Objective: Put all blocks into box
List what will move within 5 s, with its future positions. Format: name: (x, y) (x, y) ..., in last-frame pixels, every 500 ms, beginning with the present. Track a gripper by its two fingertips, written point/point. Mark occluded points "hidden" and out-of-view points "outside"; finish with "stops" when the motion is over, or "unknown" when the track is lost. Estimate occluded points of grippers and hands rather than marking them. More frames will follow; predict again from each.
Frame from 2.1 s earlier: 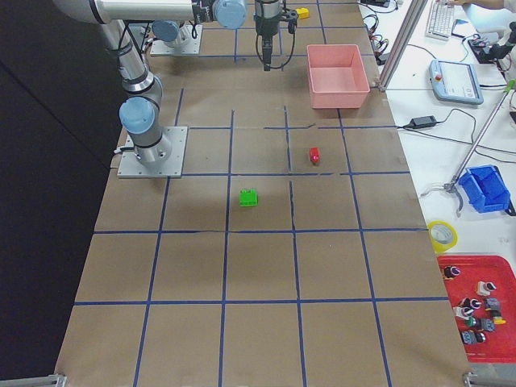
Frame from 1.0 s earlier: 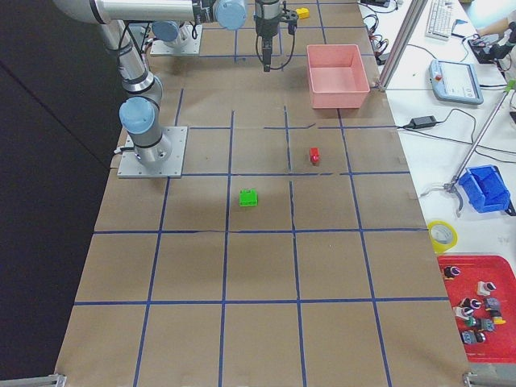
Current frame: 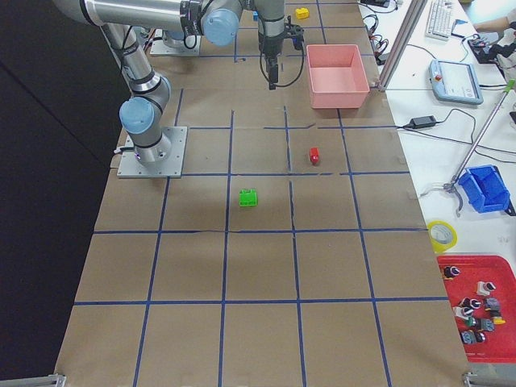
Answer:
robot's left gripper: outside outside outside/(264, 6) (267, 10)/(266, 16) (266, 13)/(265, 19) (265, 14)/(264, 19) (265, 14)/(265, 20) (266, 15)/(266, 20) (266, 15)/(266, 19) (270, 9)/(269, 13) outside
robot's right gripper: (270, 73)/(272, 90) (266, 105)/(269, 125) (263, 132)/(264, 153) (259, 161)/(259, 182) (261, 181)/(260, 201) (259, 184)/(259, 204) (258, 185)/(257, 205) (256, 187)/(255, 206) (255, 188)/(255, 208) stops

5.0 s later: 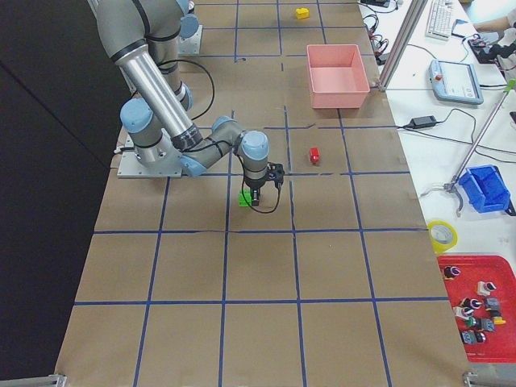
green block: (247, 198) (259, 178) (272, 159) (282, 140) (293, 115) (304, 89) (315, 66) (324, 68) (334, 71) (343, 73) hidden
blue block: hidden hidden (316, 10) (324, 28) (326, 45) (327, 61) (327, 75) stops
robot's left gripper: outside outside (318, 6)/(318, 12) (327, 26)/(329, 33) (331, 48)/(333, 55) (334, 48)/(338, 56) (333, 9)/(336, 18) outside outside outside (305, 1)/(311, 8)
robot's right gripper: (255, 192)/(254, 205) (259, 184)/(259, 198) (280, 155)/(279, 169) (294, 133)/(292, 147) (307, 109)/(304, 124) (322, 84)/(317, 98) (329, 54)/(324, 69) (351, 31)/(346, 45) (359, 43)/(355, 56) (353, 54)/(350, 68) (355, 55)/(352, 73)

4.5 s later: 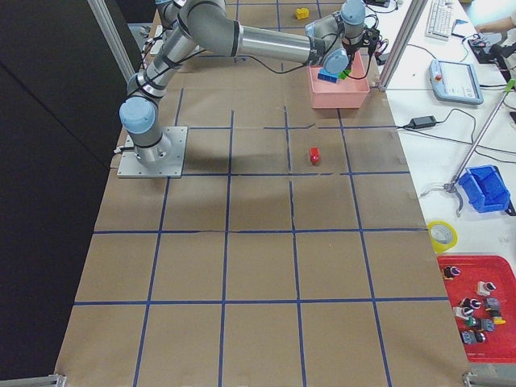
green block: (343, 73) hidden hidden hidden hidden hidden (342, 90) stops
yellow block: (302, 13) (302, 13) (302, 13) (302, 13) (302, 13) (302, 13) (302, 13) hidden hidden hidden (333, 28)
robot's left gripper: outside (305, 0)/(310, 7) (305, 8)/(311, 16) (300, 4)/(305, 12) (298, 7)/(304, 15) (299, 9)/(304, 16) (300, 12)/(304, 17) (302, 8)/(306, 13) outside (320, 2)/(320, 8) (333, 25)/(332, 32)
robot's right gripper: (353, 54)/(350, 68) (355, 55)/(352, 73) (347, 64)/(346, 81) (334, 104)/(333, 121) (319, 126)/(318, 144) (312, 137)/(313, 154) (312, 143)/(314, 160) (313, 145)/(315, 162) (313, 147)/(315, 164) stops

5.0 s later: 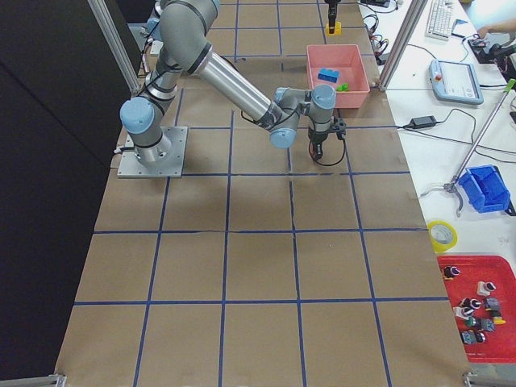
red block: (314, 154) (315, 152) (316, 149) (315, 145) (317, 134) (331, 97) (345, 60) (347, 60) (347, 71) (347, 78) (347, 78)
yellow block: (333, 28) (337, 50) (339, 65) stops
robot's left gripper: (333, 25)/(332, 32) (339, 43)/(339, 51) (337, 26)/(337, 37) outside/(318, 7) outside/(292, 3) outside outside stops
robot's right gripper: (314, 151)/(315, 161) (316, 150)/(316, 154) (315, 148)/(316, 152) (313, 149)/(313, 150) (317, 137)/(317, 138) (334, 96)/(334, 97) (349, 54)/(348, 55) (350, 49)/(349, 54) (349, 43)/(347, 61) (336, 49)/(336, 68) (303, 50)/(304, 69)

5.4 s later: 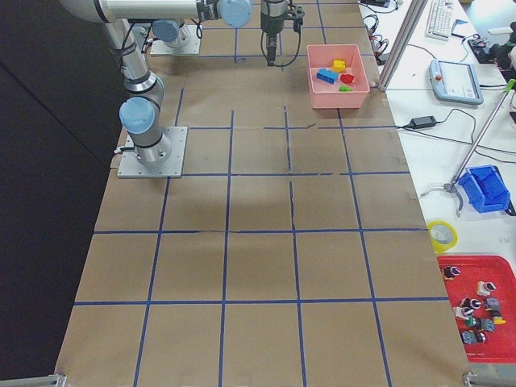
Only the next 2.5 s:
robot's right gripper: (271, 49)/(271, 66) (247, 57)/(245, 72) stops

